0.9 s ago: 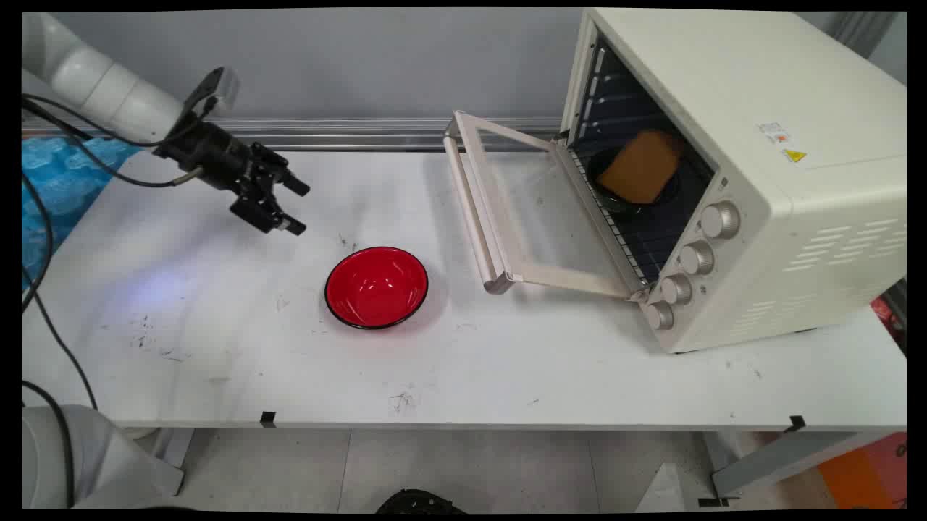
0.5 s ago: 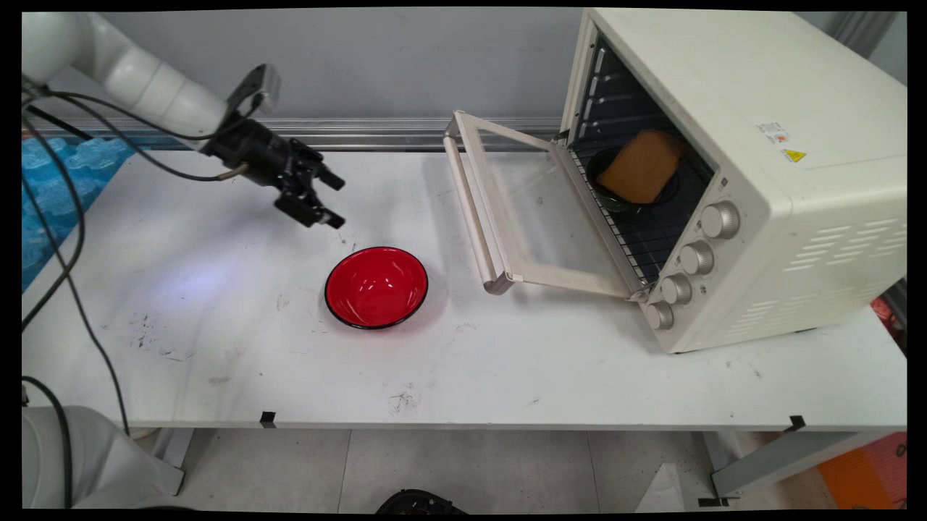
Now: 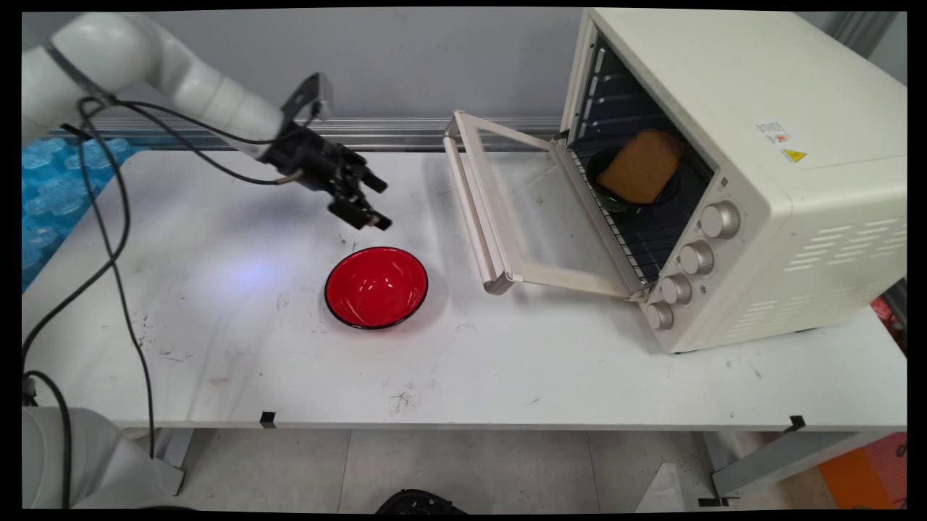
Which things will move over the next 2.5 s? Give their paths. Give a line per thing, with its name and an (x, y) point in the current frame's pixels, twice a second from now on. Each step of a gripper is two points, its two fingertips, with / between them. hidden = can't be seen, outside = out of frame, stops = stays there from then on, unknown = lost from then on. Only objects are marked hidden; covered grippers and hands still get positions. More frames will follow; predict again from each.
toaster oven glass door: (537, 208) (537, 208) (537, 208) (548, 200) (565, 186) (582, 172)
black robot gripper: (388, 224)/(384, 188) (436, 231)/(430, 202) (462, 229)/(454, 202) (489, 211)/(480, 185) (516, 184)/(509, 158) (543, 157)/(537, 131)

